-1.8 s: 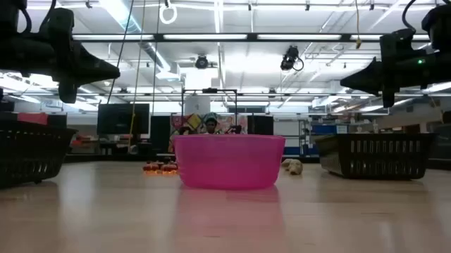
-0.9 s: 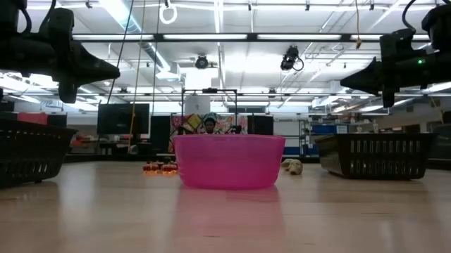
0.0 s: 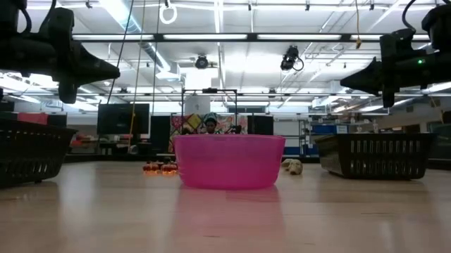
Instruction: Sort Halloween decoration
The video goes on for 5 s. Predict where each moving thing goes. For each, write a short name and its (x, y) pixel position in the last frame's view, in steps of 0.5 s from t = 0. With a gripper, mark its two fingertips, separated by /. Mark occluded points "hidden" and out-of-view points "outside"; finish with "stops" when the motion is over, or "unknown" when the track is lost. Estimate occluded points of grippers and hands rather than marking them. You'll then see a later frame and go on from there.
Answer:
robot's left gripper: (118, 71)/(118, 70) (118, 64)/(118, 63) (116, 50)/(116, 49) (116, 47)/(116, 46) (111, 24)/(110, 23) (114, 5)/(114, 4) (133, 5)/(134, 2) (147, 10)/outside (153, 28)/(159, 20) (156, 31)/(162, 23) (156, 31)/(162, 23)
robot's right gripper: (340, 84)/(340, 84) (340, 84)/(340, 84) (341, 81)/(341, 81) (344, 57)/(344, 57) (344, 56)/(344, 56) (314, 36)/(314, 36) (269, 50)/(269, 50) (248, 52)/(250, 56) (253, 87)/(258, 92) (278, 130)/(281, 131) (294, 154)/(298, 153)

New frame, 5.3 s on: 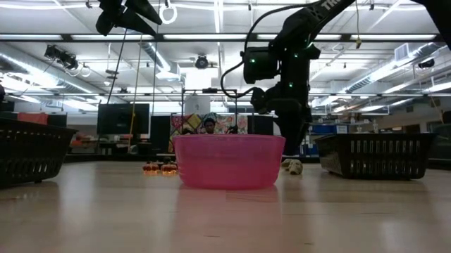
small beige skull: (289, 164) (289, 164) (290, 164) (288, 160) (289, 141) (304, 112) hidden hidden hidden hidden hidden
robot's right gripper: (287, 154)/(292, 154) (290, 161)/(294, 161) (294, 169)/(297, 168) (291, 164)/(291, 164) (286, 138)/(285, 140) (327, 121)/(325, 123) (350, 140)/(346, 144) (307, 102)/(301, 108) (285, 144)/(278, 146) (301, 164)/(288, 163) (301, 174)/(291, 172)

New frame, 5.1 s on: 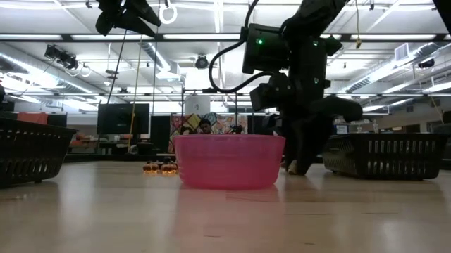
small beige skull: (295, 167) (289, 148) (329, 115) hidden hidden hidden hidden hidden hidden hidden hidden
small beige skull: (289, 165) (289, 165) (289, 165) (289, 165) (289, 165) (289, 165) (288, 161) (293, 137) (319, 103) hidden hidden
robot's right gripper: (300, 174)/(292, 172) (291, 153)/(287, 153) (334, 108)/(330, 111) (377, 129)/(369, 137) (295, 113)/(291, 118) (288, 162)/(281, 160) (290, 171)/(286, 170) (281, 137)/(280, 137) (326, 107)/(324, 110) (338, 113)/(335, 119) (251, 108)/(253, 113)

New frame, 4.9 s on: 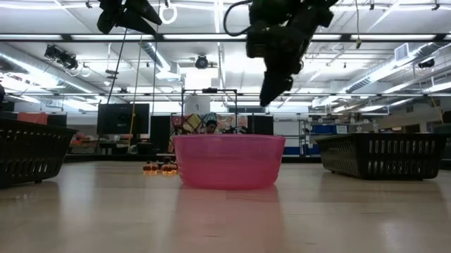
small beige skull: hidden hidden hidden hidden hidden (285, 116) (346, 131) hidden hidden hidden hidden
robot's right gripper: (261, 100)/(262, 105) (241, 142)/(248, 143) (240, 160)/(248, 160) (248, 166)/(252, 167) (253, 152)/(254, 154) (292, 113)/(291, 117) (354, 122)/(351, 128) (294, 103)/(292, 110) (258, 153)/(258, 152) (256, 169)/(256, 168) (256, 169)/(256, 168)

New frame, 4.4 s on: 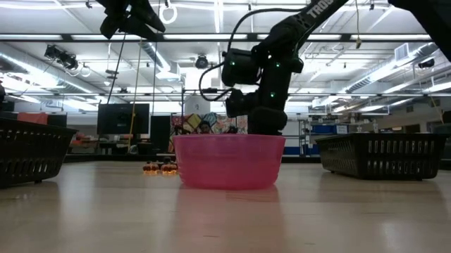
robot's right gripper: (256, 166)/(256, 166) (255, 169)/(254, 168) (271, 150)/(270, 150) (332, 108)/(329, 112) (340, 105)/(337, 114) (256, 109)/(257, 115) (249, 150)/(253, 153) (237, 154)/(243, 154) (242, 167)/(247, 167) (240, 166)/(243, 166) (243, 160)/(245, 160)

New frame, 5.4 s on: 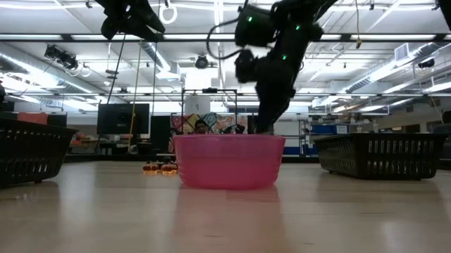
small beige skull: (265, 130) (289, 85) (360, 100) hidden hidden hidden hidden hidden hidden hidden hidden
robot's left gripper: (159, 38)/(165, 31) (159, 38)/(164, 31) (160, 37)/(165, 31) (165, 30)/(169, 23) (173, 12)/(178, 3) (172, 14)/(177, 5) (171, 18)/(177, 9) (165, 31)/(171, 22) (165, 32)/(171, 23) (165, 32)/(170, 24) (161, 37)/(167, 30)
robot's right gripper: (260, 132)/(261, 133) (284, 87)/(285, 90) (354, 104)/(354, 108) (369, 130)/(368, 138) (318, 94)/(319, 103) (286, 82)/(288, 91) (237, 118)/(240, 122) (231, 156)/(231, 156) (228, 170)/(228, 170) (231, 169)/(231, 169) (239, 116)/(236, 121)

